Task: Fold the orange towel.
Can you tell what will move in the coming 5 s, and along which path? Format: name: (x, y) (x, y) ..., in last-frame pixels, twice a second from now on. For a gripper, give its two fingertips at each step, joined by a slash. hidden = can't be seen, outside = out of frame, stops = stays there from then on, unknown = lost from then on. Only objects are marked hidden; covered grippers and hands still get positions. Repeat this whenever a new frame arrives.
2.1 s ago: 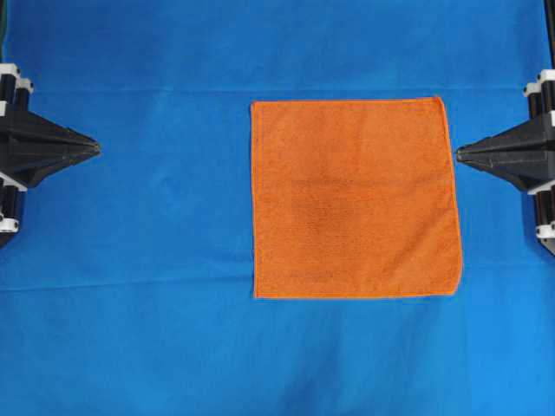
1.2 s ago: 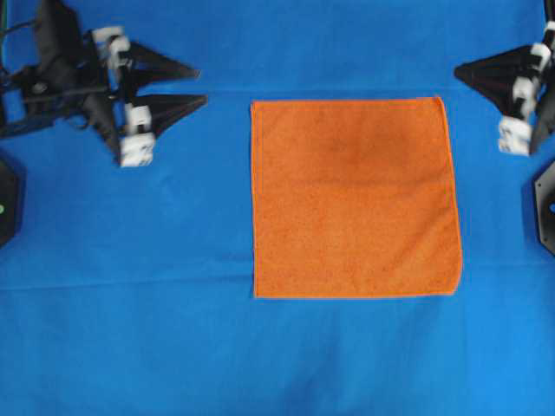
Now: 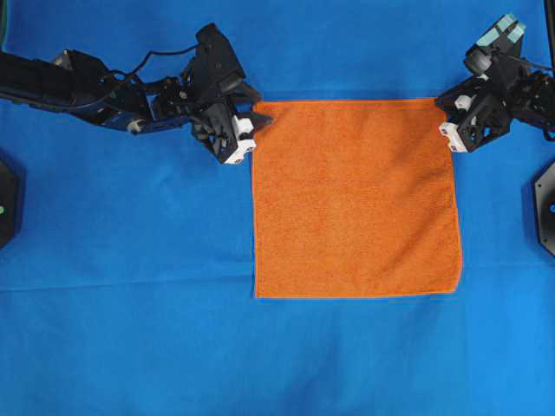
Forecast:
orange towel: (356, 198) (356, 198) (357, 192) (357, 198) (357, 207) (357, 223) (357, 239) stops
robot's left gripper: (266, 98)/(276, 121) (270, 114)/(271, 118) (269, 91)/(271, 95) (268, 97)/(269, 101) (267, 151)/(268, 155) (265, 247)/(265, 252) (265, 262)/(264, 266) (265, 246)/(263, 267) (271, 214)/(267, 262) (272, 180)/(272, 226) (265, 181)/(267, 221)
robot's right gripper: (435, 106)/(445, 96) (432, 106)/(441, 96) (438, 93)/(447, 83) (445, 95)/(455, 85) (447, 143)/(455, 131) (459, 223)/(463, 209) (462, 270)/(464, 256) (451, 277)/(455, 257) (443, 262)/(452, 215) (444, 212)/(462, 168) (438, 215)/(457, 173)

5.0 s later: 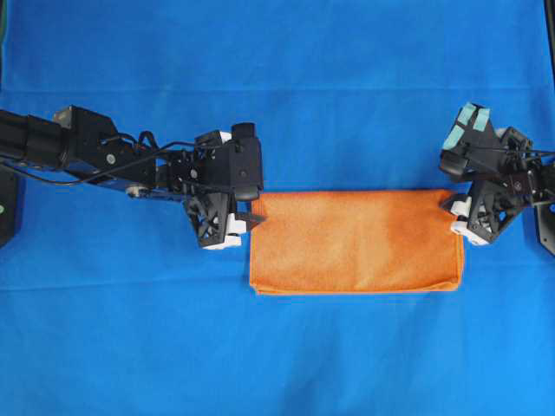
orange towel: (356, 242) (356, 240) (359, 226) (363, 207) (368, 185) (385, 151) (379, 144) (409, 150) (400, 165) (373, 178) (358, 181)
robot's left gripper: (265, 181)/(267, 221) (267, 200)/(267, 204) (267, 198)/(267, 202) (265, 184)/(265, 188) (278, 186)/(278, 191) (337, 216)/(337, 221) (385, 227)/(384, 232) (442, 238)/(441, 243) (406, 256)/(405, 260) (346, 260)/(346, 264) (350, 233)/(345, 283)
robot's right gripper: (438, 215)/(457, 173) (441, 203)/(447, 188) (443, 195)/(450, 181) (460, 178)/(466, 162) (460, 147)/(468, 132) (430, 60)/(442, 47) (374, 31)/(385, 16) (415, 37)/(427, 22) (375, 65)/(384, 51) (329, 89)/(335, 75) (316, 114)/(332, 71)

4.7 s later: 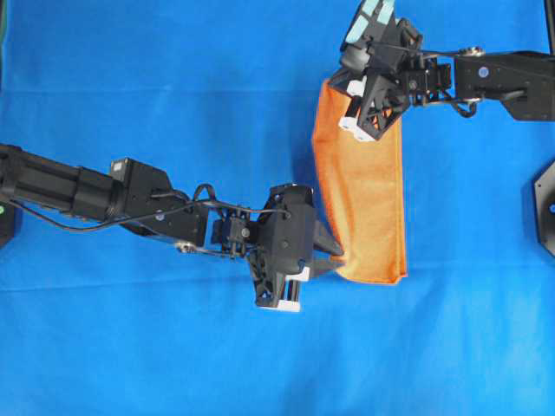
robot's left gripper: (347, 255)/(346, 268) (346, 228)/(340, 280) (296, 180)/(290, 239) (228, 116)/(231, 174) (218, 118)/(221, 175) (249, 108)/(254, 165) (304, 66)/(318, 112) (306, 58)/(321, 98) (314, 77)/(318, 88) (316, 84)/(318, 88) (322, 70)/(323, 74)
robot's right gripper: (326, 91)/(333, 76) (317, 117)/(333, 71) (348, 105)/(368, 55) (409, 141)/(422, 88) (417, 148)/(430, 97) (419, 123)/(440, 75) (405, 98)/(431, 60) (384, 106)/(408, 72) (385, 105)/(393, 92) (386, 106)/(393, 94) (395, 87)/(403, 74)

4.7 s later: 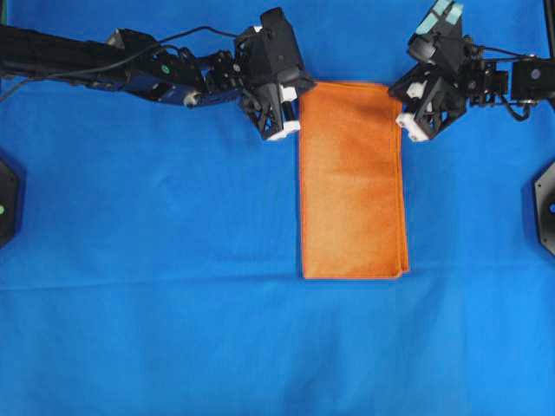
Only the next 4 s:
orange towel: (353, 180) (353, 193) (354, 207) (354, 220) (353, 225) stops
robot's left gripper: (319, 80)/(320, 83) (321, 71)/(322, 75) (320, 127)/(320, 131) (308, 215)/(307, 219) (309, 239)/(308, 243) (313, 235)/(310, 256) (299, 205)/(291, 254) (230, 154)/(227, 206) (140, 143)/(137, 198)
robot's right gripper: (389, 97)/(397, 85) (396, 88)/(404, 75) (400, 134)/(407, 119) (403, 222)/(407, 207) (396, 246)/(399, 230) (391, 261)/(395, 231) (400, 267)/(402, 218) (438, 226)/(438, 169) (468, 207)/(469, 152)

